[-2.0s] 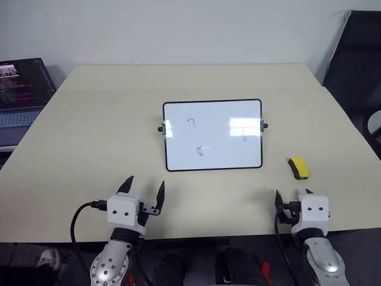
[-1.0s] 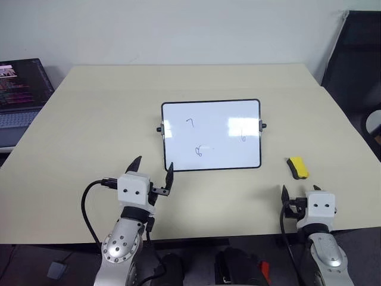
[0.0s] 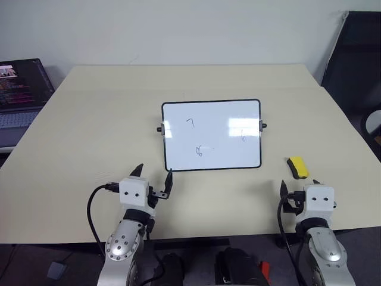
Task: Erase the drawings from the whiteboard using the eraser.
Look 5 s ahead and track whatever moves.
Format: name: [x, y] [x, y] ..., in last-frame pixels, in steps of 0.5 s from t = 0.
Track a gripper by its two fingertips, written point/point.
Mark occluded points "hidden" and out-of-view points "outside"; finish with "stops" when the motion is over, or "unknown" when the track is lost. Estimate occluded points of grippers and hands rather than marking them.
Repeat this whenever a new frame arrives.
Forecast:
yellow and black eraser: [298, 168] [298, 168] [298, 168] [298, 168] [298, 168] [300, 167] [296, 161] [272, 137] [260, 127] [257, 137] [254, 147]
left gripper: [143, 163]/[171, 169] [173, 163]/[195, 177] [209, 166]/[223, 190] [229, 170]/[238, 200] [229, 168]/[237, 197] [228, 167]/[237, 197] [226, 162]/[235, 190] [216, 140]/[229, 164] [212, 136]/[225, 159] stops
right gripper: [283, 179]/[313, 179] [284, 175]/[313, 176] [285, 170]/[313, 171] [286, 164]/[311, 166] [285, 163]/[309, 165] [291, 160]/[306, 161] [286, 154]/[302, 155] [262, 131]/[278, 133] [250, 122]/[267, 124] [247, 133]/[264, 133] [244, 144]/[261, 143]

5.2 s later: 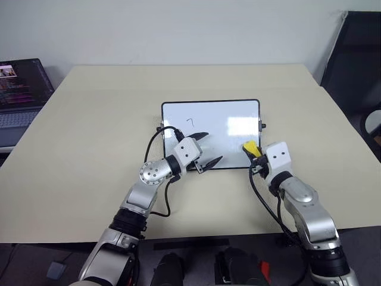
yellow and black eraser: [253, 151] [246, 148] [236, 139] [213, 122] [193, 115] [190, 122] [198, 134] [206, 137] [204, 125] [208, 128] [213, 132]
left gripper: [209, 133]/[223, 156] [199, 137]/[215, 158] [187, 142]/[204, 161] [180, 135]/[197, 153] [178, 127]/[196, 145] [178, 129]/[196, 147] stops
right gripper: [243, 148]/[260, 147] [235, 145]/[252, 143] [225, 136]/[240, 133] [202, 119]/[217, 116] [182, 114]/[197, 109] [181, 123]/[194, 117] [190, 135]/[203, 128] [198, 138]/[211, 131] [195, 126]/[208, 119] [199, 129]/[213, 123] [204, 133]/[217, 126]

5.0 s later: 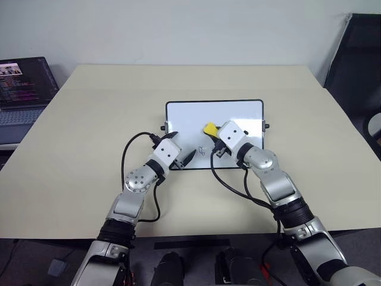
yellow and black eraser: [213, 132] [226, 141] [221, 144] [207, 148] [211, 153] [214, 158] [210, 156] [198, 149] [208, 153] [222, 155] [225, 149]
left gripper: [178, 132]/[196, 149] [180, 144]/[198, 163] [174, 155]/[192, 173] [170, 152]/[189, 170] [170, 151]/[189, 169] [170, 149]/[189, 168] [170, 149]/[189, 167] [170, 149]/[189, 167] [171, 148]/[189, 167] [175, 147]/[193, 166] [179, 149]/[197, 168]
right gripper: [204, 133]/[217, 126] [216, 140]/[230, 135] [210, 143]/[224, 139] [197, 148]/[211, 142] [201, 154]/[215, 147] [205, 160]/[218, 152] [202, 159]/[214, 151] [192, 153]/[203, 144] [202, 157]/[213, 148] [215, 158]/[227, 150] [216, 150]/[229, 144]

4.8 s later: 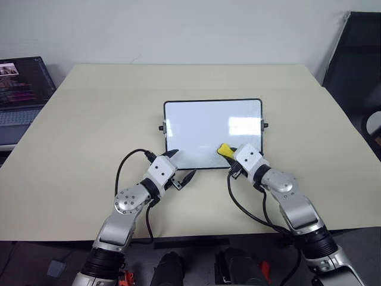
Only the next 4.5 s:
yellow and black eraser: [227, 153] [221, 144] [215, 149] [216, 152] [259, 145] [293, 161] [295, 164] stops
left gripper: [179, 150]/[197, 169] [179, 148]/[198, 166] [177, 149]/[195, 167] [178, 145]/[196, 164] [210, 147]/[225, 170] [226, 164]/[232, 192] [225, 165]/[230, 192] [215, 165]/[223, 190] [195, 164]/[209, 184] [174, 163]/[196, 179]
right gripper: [219, 154]/[232, 147] [212, 145]/[225, 139] [209, 152]/[220, 144] [208, 154]/[221, 147] [250, 146]/[264, 140] [284, 159]/[299, 155] [286, 160]/[301, 157] [286, 164]/[304, 162] [285, 173]/[308, 171] [284, 181]/[313, 181]

